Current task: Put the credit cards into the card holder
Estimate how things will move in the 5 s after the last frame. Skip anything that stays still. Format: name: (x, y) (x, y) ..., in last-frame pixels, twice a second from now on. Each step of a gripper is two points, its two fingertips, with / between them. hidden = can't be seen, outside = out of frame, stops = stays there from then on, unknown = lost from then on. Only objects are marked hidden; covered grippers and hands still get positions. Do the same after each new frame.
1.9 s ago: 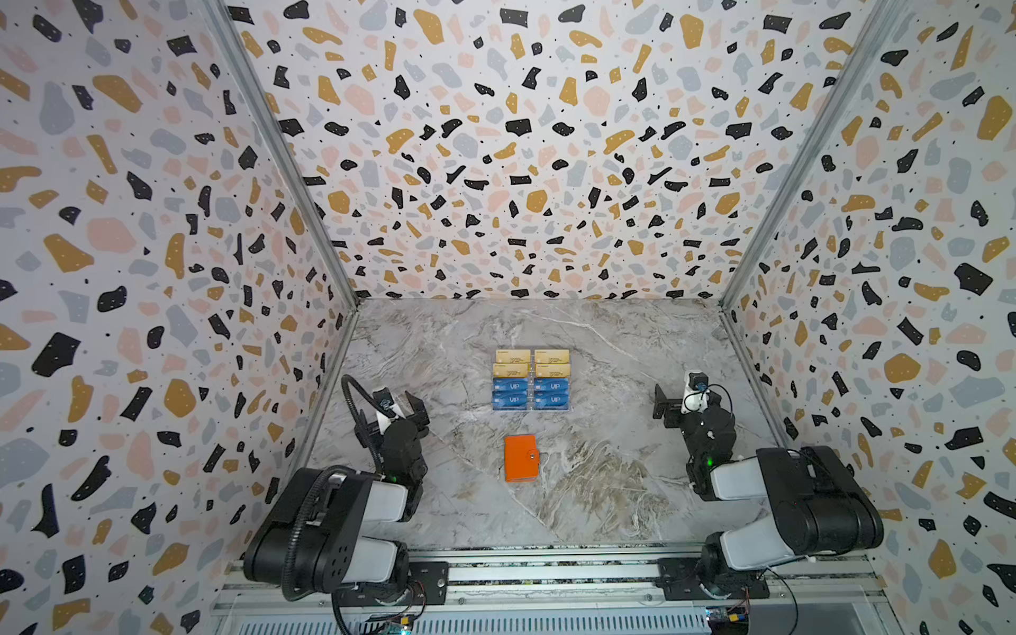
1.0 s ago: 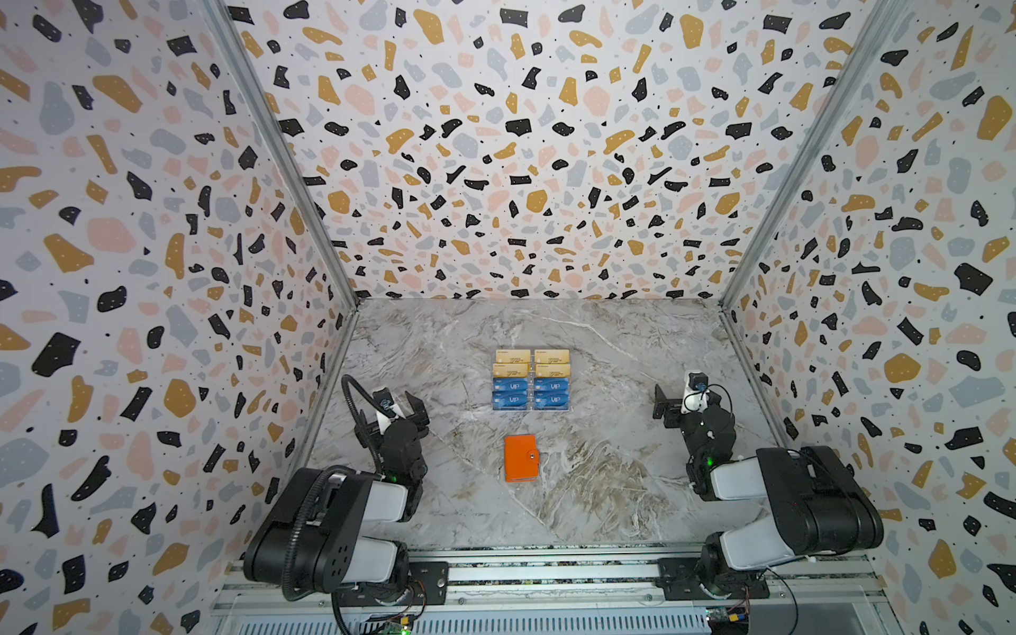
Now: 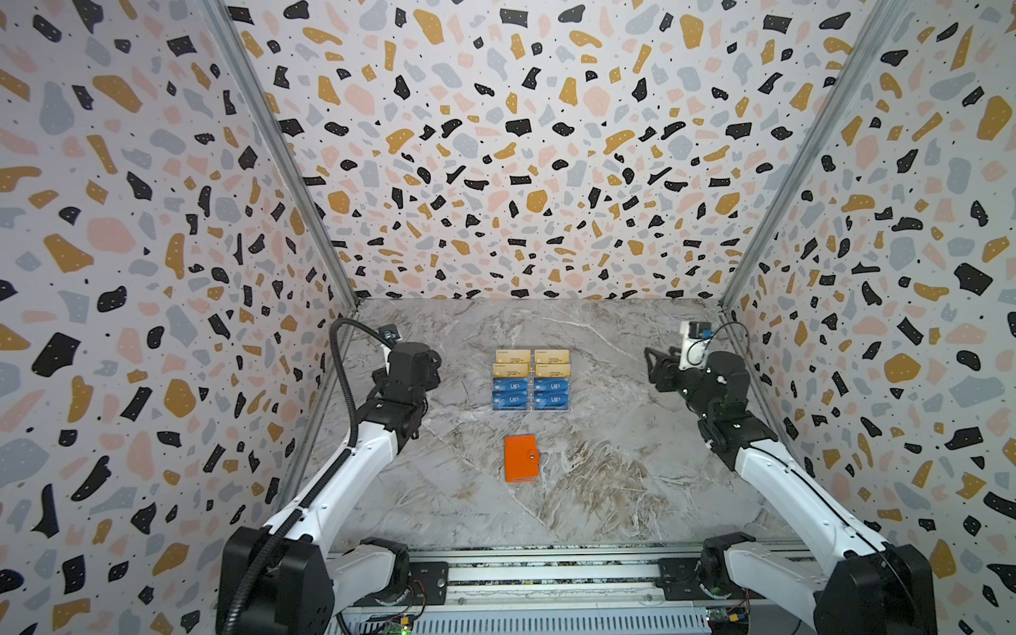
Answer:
orange card holder: (521, 457) (521, 457) (521, 457) (521, 457) (523, 455) (528, 445) (534, 430) (535, 428) (536, 428) (541, 427) (549, 427)
robot's left gripper: (390, 368)/(421, 358) (479, 438)/(501, 434) (495, 454)/(512, 448) (500, 456)/(517, 448) (513, 454)/(527, 447) (523, 451)/(525, 450) (531, 426)/(534, 425) (533, 429)/(535, 428) (536, 427)/(538, 427) (538, 425)/(541, 425) (544, 423)/(546, 423)
robot's right gripper: (646, 350)/(668, 349) (547, 457)/(560, 452) (530, 453)/(541, 449) (536, 454)/(544, 452) (537, 454)/(542, 453) (539, 454)/(544, 453) (539, 433)/(548, 429) (543, 440)/(554, 436) (547, 436)/(555, 433) (555, 430)/(555, 430) (572, 432)/(580, 431)

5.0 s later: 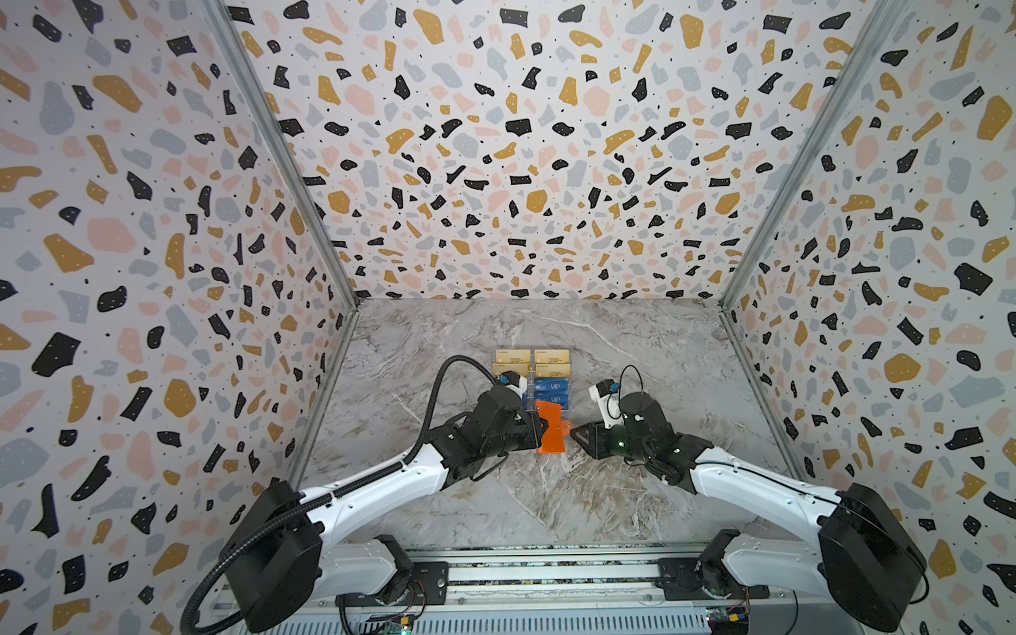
orange card holder: (549, 427) (548, 425) (558, 424) (566, 424) (571, 424) stops
robot's left gripper: (544, 423)/(546, 423) (544, 423)/(546, 422) (555, 422)/(557, 422) (563, 420)/(564, 419) stops
robot's right gripper: (572, 432)/(580, 431) (558, 429)/(572, 426) (571, 431)/(576, 429) (585, 430)/(585, 429) (580, 436)/(579, 435) (574, 440)/(574, 440) (580, 438)/(577, 438) (591, 441)/(585, 440) (595, 439)/(590, 437) (590, 432)/(585, 432) (582, 434)/(579, 433)

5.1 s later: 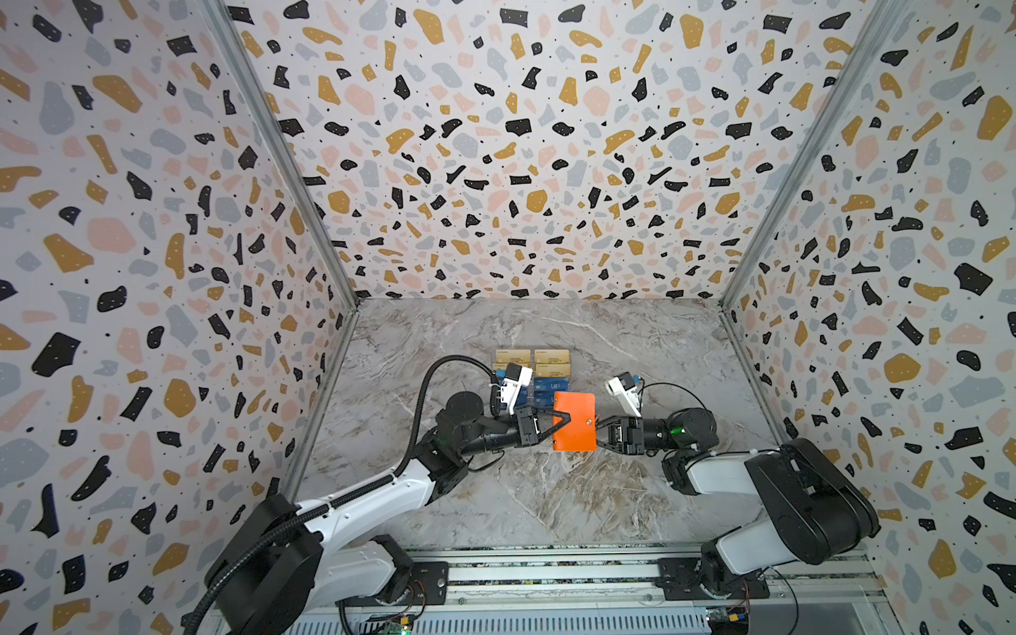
orange card holder: (575, 421) (574, 418) (572, 416) (571, 414) (571, 414) (570, 414) (567, 414) (559, 416) (552, 416) (550, 417) (549, 431)
robot's left gripper: (569, 418)/(570, 418) (558, 405)/(573, 401) (546, 383)/(576, 385) (548, 386)/(579, 394) (550, 387)/(581, 394) (549, 388)/(577, 395) (546, 388)/(568, 393) (531, 394)/(548, 398) (523, 403)/(536, 405) (531, 409)/(532, 409) (529, 429)/(530, 429)
robot's right gripper: (581, 434)/(580, 433) (580, 430)/(580, 430) (571, 416)/(571, 416) (566, 413)/(566, 413) (566, 416)/(566, 416) (565, 418)/(565, 418) (565, 418)/(565, 418) (565, 421)/(565, 421) (564, 421)/(565, 421) (564, 424)/(565, 424) (563, 440)/(563, 440)

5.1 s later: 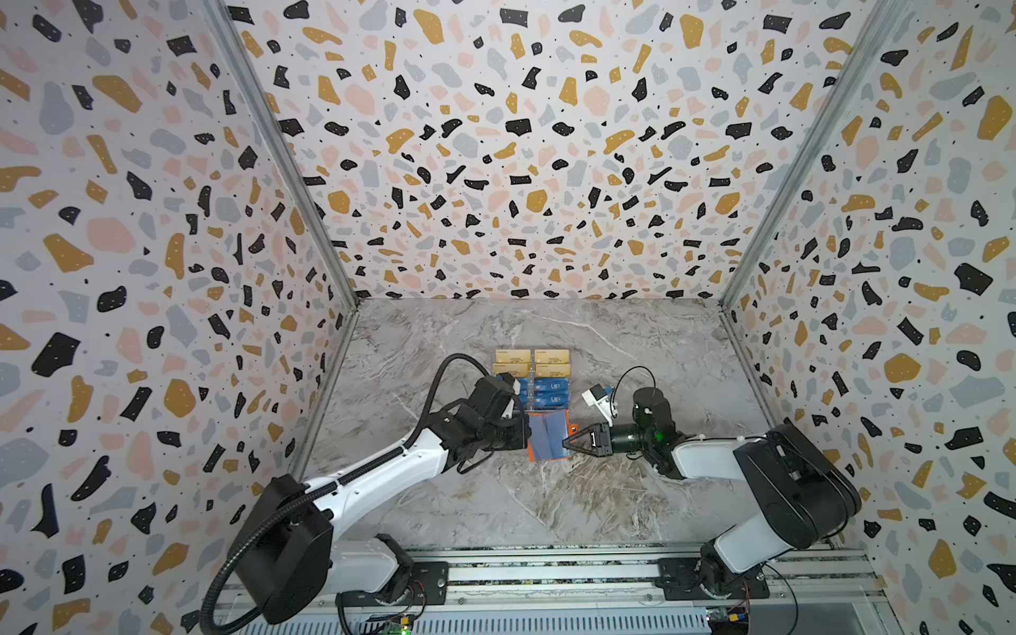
orange card holder: (549, 435) (553, 447) (557, 459) (554, 459) (550, 459) (547, 459) stops
robot's left gripper: (530, 432)/(530, 432) (533, 448)/(534, 448) (537, 450)/(537, 450) (531, 455)/(532, 455) (523, 457)/(536, 455) (515, 429)/(528, 428) (540, 436)/(549, 435) (530, 447)/(535, 447) (524, 461)/(527, 461) (520, 468)/(521, 468) (523, 478)/(523, 478)
robot's right gripper: (564, 443)/(564, 443) (569, 457)/(573, 457) (579, 445)/(583, 443) (557, 465)/(558, 464) (548, 473)/(550, 472) (539, 469)/(542, 469) (537, 470)/(540, 469) (539, 471)/(541, 470) (548, 473)/(551, 471) (547, 460)/(550, 458) (555, 455)/(565, 450)

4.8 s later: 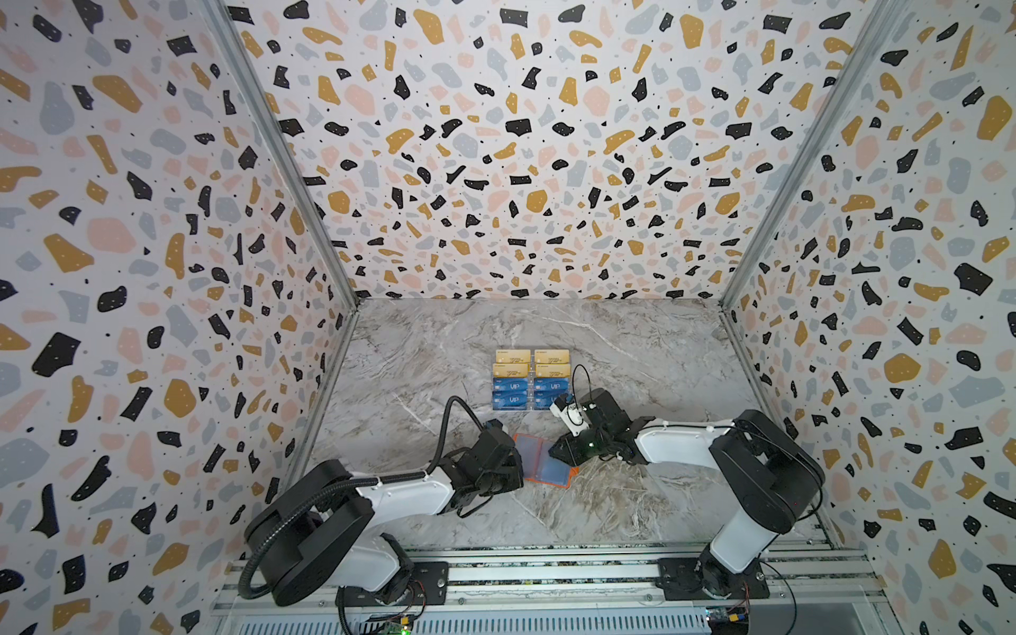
robot's left gripper: (522, 474)/(522, 474) (522, 478)/(522, 478) (524, 481)/(525, 481) (538, 464)/(544, 463) (521, 453)/(527, 452) stops
robot's right gripper: (550, 453)/(555, 450) (562, 464)/(578, 457) (567, 458)/(570, 457) (564, 454)/(567, 453) (558, 458)/(570, 452) (551, 422)/(562, 415) (542, 394)/(550, 387) (541, 395)/(548, 387) (542, 401)/(548, 394) stops

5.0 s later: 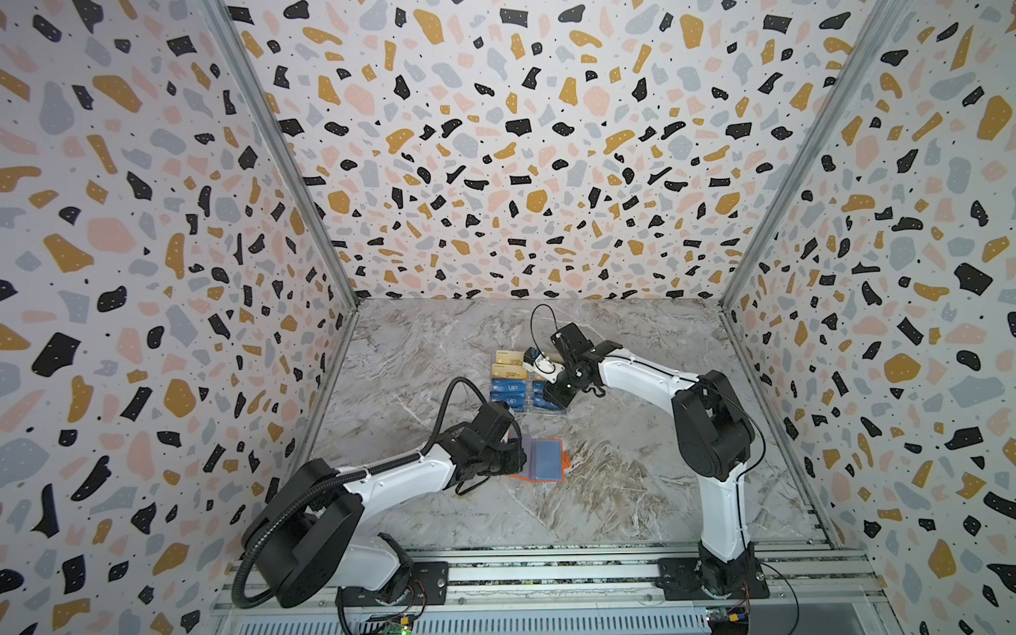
blue credit card: (549, 400) (546, 399) (550, 407) (540, 452) (542, 460) (542, 459) (540, 459) (538, 460) (535, 459) stops
robot's left gripper: (519, 459)/(526, 458) (518, 459)/(525, 458) (514, 462)/(520, 461) (510, 470)/(515, 469) stops
robot's right gripper: (544, 399)/(545, 397) (540, 394)/(540, 394) (542, 388)/(542, 388) (536, 446)/(536, 446) (545, 452)/(545, 452) (543, 448)/(543, 448) (541, 448)/(541, 448) (539, 451)/(539, 451) (536, 450)/(536, 450) (531, 445)/(531, 445) (528, 448)/(528, 448)

